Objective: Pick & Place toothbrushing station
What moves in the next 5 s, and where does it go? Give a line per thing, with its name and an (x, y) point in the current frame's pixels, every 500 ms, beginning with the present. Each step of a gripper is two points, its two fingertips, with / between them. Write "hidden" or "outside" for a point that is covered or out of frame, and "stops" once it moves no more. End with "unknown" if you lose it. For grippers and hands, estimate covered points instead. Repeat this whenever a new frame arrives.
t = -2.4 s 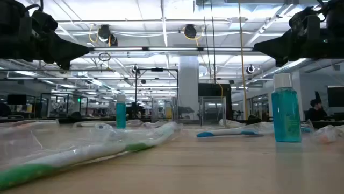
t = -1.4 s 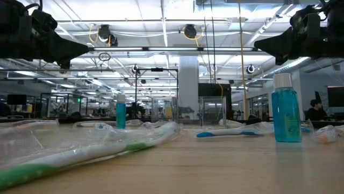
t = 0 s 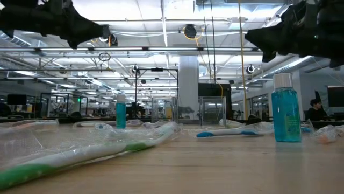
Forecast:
wrapped purple and white toothbrush: (108, 124) (108, 124) (108, 124) (108, 124) (108, 124) (108, 124) (108, 124) (108, 124) (108, 124) (105, 121) (108, 92)
robot's left gripper: (105, 36)/(104, 31) (111, 45)/(111, 39) (99, 71)/(102, 69) (94, 99)/(97, 99) (101, 115)/(105, 115) (106, 119)/(109, 119) (105, 121)/(108, 120) (102, 127)/(105, 128) (103, 129)/(104, 130) (104, 125)/(105, 125) (110, 94)/(110, 94)
robot's right gripper: (248, 34)/(246, 37) (240, 39)/(237, 44) (241, 33)/(238, 39) (242, 26)/(239, 32) (242, 24)/(240, 29) (242, 24)/(240, 29) (237, 42)/(237, 47) (237, 62)/(240, 65) (237, 59)/(240, 63) stops

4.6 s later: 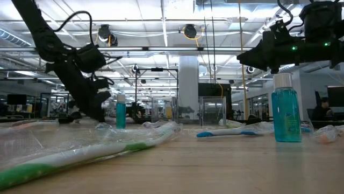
wrapped purple and white toothbrush: (104, 121) (109, 85) (130, 71) (150, 58) (171, 45) (173, 63) (175, 78) (176, 83) (175, 89) (174, 94) (173, 98)
robot's left gripper: (103, 122)/(104, 122) (113, 85)/(113, 85) (132, 41)/(132, 40) (149, 35)/(149, 34) (172, 46)/(172, 46) (174, 69)/(175, 69) (176, 81)/(177, 80) (176, 86)/(177, 85) (175, 88)/(178, 87) (173, 81)/(179, 78) (170, 55)/(175, 52)

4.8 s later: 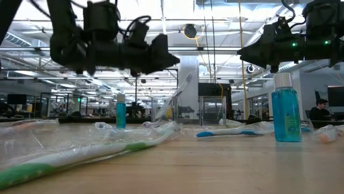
small blue mouthwash bottle: (121, 112) (121, 112) (121, 112) (121, 112) (121, 112) (121, 112) (121, 112) (121, 112) (123, 110) (126, 105) (129, 100)
robot's left gripper: (174, 62)/(180, 59) (157, 37)/(161, 33) (138, 64)/(143, 61) (129, 81)/(135, 78) (124, 86)/(131, 84) (123, 98)/(132, 98) (128, 99)/(134, 98) (127, 100)/(132, 99) (123, 102)/(130, 102) (125, 101)/(129, 102) (132, 92)/(136, 92)
robot's right gripper: (237, 52)/(240, 57) (237, 56)/(240, 60) (237, 60)/(240, 64) (238, 67)/(241, 71) stops

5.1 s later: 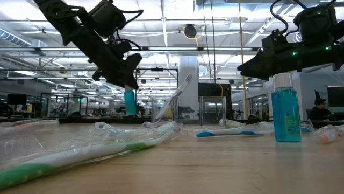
wrapped purple and white toothbrush: (173, 98) (173, 98) (173, 98) (172, 98) (168, 98) (166, 98) stops
small blue mouthwash bottle: (130, 99) (153, 88) (176, 77) (183, 87) (178, 100) (176, 105) (176, 108) stops
clear acrylic organizer: (189, 112) (189, 112) (189, 112) (188, 112) (184, 112) (182, 112) stops
robot's left gripper: (134, 88)/(138, 87) (152, 45)/(155, 41) (176, 47)/(179, 44) (189, 78)/(194, 77) (182, 88)/(186, 87) (182, 93)/(186, 93) (178, 98)/(183, 98) (180, 96)/(185, 96) (178, 69)/(182, 67) (158, 43)/(161, 42) (141, 42)/(143, 41)
robot's right gripper: (238, 68)/(241, 73) (238, 67)/(241, 72) (237, 61)/(240, 66) (237, 60)/(240, 65) (237, 61)/(240, 66) (237, 61)/(240, 66) (237, 61)/(240, 66) (237, 61)/(240, 66) (237, 63)/(240, 68) (237, 65)/(238, 71) (240, 62)/(239, 70)

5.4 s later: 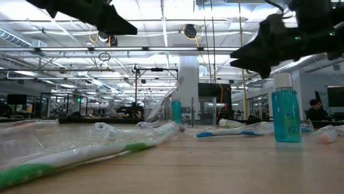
wrapped green and white toothbrush: (232, 124) (232, 124) (232, 124) (232, 124) (232, 124) (229, 121) (219, 97) (209, 73) (200, 57) (197, 71) (193, 85)
robot's left gripper: (137, 33)/(137, 31) (137, 41)/(137, 38) (136, 41)/(135, 37) (136, 40)/(135, 37) (137, 39)/(136, 36) (137, 39)/(136, 35) (137, 39)/(136, 36) (138, 37)/(137, 33) stops
robot's right gripper: (229, 57)/(230, 64) (216, 86)/(220, 89) (219, 114)/(225, 116) (216, 115)/(224, 116) (218, 125)/(227, 127) (220, 129)/(225, 129) (221, 113)/(222, 113) (202, 46)/(202, 46) (183, 39)/(184, 40) (177, 52)/(177, 52) (176, 72)/(176, 72)

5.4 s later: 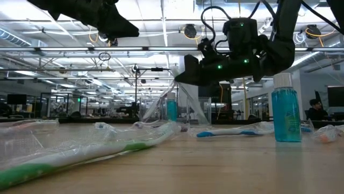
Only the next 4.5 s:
robot's left gripper: (139, 35)/(138, 31) (137, 38)/(136, 34) (137, 37)/(136, 33) (133, 37)/(131, 31) (110, 56)/(109, 50) (94, 68)/(92, 63) (67, 87)/(69, 83) (44, 108)/(52, 108) (30, 122)/(39, 124) (34, 125)/(42, 126)
robot's right gripper: (176, 80)/(178, 80) (188, 72)/(195, 72) (182, 63)/(187, 66) (203, 53)/(207, 57) (218, 60)/(220, 63) (219, 64)/(221, 67) (216, 58)/(219, 60) (212, 40)/(214, 45) stops

